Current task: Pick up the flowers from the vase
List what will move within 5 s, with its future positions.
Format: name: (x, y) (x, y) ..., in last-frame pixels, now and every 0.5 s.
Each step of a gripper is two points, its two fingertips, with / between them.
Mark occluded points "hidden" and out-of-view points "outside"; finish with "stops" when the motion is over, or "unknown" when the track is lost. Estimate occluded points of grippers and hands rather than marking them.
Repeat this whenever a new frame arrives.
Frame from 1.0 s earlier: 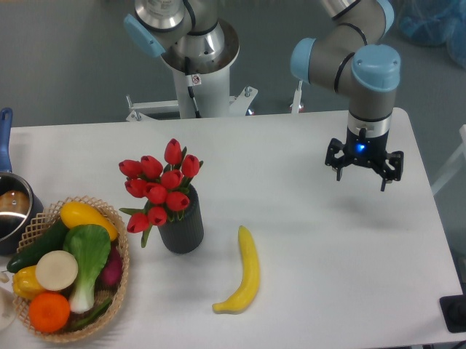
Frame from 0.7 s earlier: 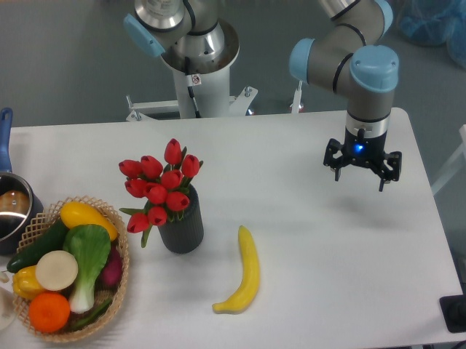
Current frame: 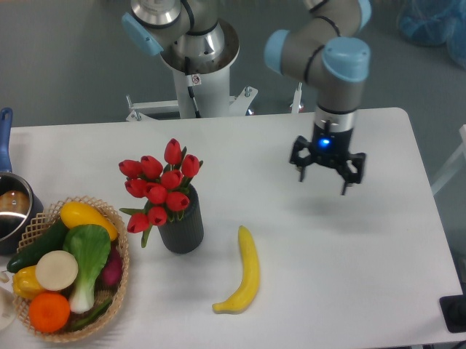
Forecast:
red tulip bouquet: (162, 190) (162, 190) (162, 190) (162, 190) (159, 189) (160, 190) (163, 170) (168, 144) (178, 121) (212, 119) (266, 151)
gripper: (345, 192)/(306, 180) (267, 196)/(231, 176) (218, 194)/(184, 168) (196, 199)/(165, 169) (169, 204)/(154, 188) (171, 197)/(169, 196) (166, 185)/(163, 183) (163, 159)/(161, 157) (180, 141)/(177, 138) (200, 130)/(197, 128) (265, 155)/(262, 153)

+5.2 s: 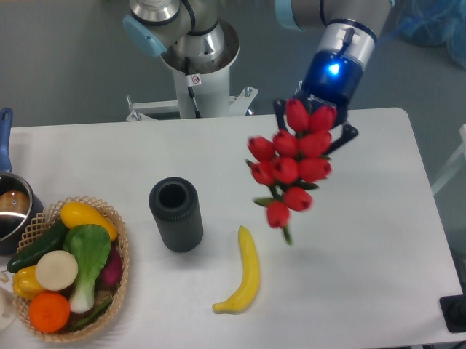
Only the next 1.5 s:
red tulip bouquet: (291, 164) (350, 188) (373, 199) (374, 207)
gripper: (298, 177)/(294, 176) (361, 181)/(355, 180) (379, 188)/(378, 187) (383, 189)/(377, 189)

